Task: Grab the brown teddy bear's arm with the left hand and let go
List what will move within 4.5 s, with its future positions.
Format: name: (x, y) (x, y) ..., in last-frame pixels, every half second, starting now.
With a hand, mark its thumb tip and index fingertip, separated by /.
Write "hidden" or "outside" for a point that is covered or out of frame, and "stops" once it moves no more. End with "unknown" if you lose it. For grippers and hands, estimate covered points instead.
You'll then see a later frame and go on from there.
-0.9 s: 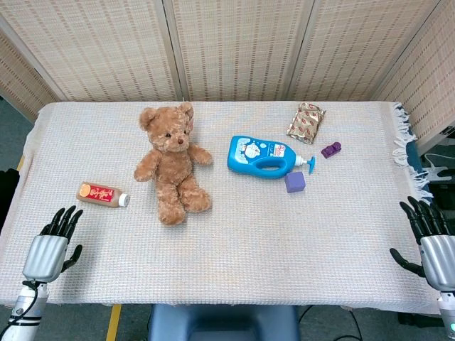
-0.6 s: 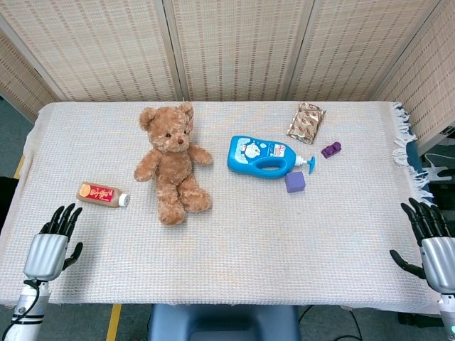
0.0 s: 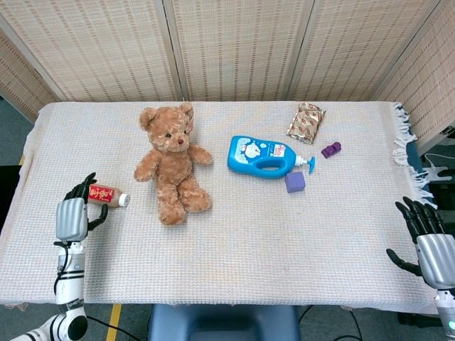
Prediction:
left robot hand: (105, 205)/(96, 180) (129, 182)/(116, 159) (144, 182)/(132, 161) (154, 181)/(140, 158) (150, 176)/(141, 158) (146, 175)/(139, 158) (148, 178)/(141, 161) (148, 181)/(141, 165) (148, 182)/(141, 164) (122, 197)/(116, 166)

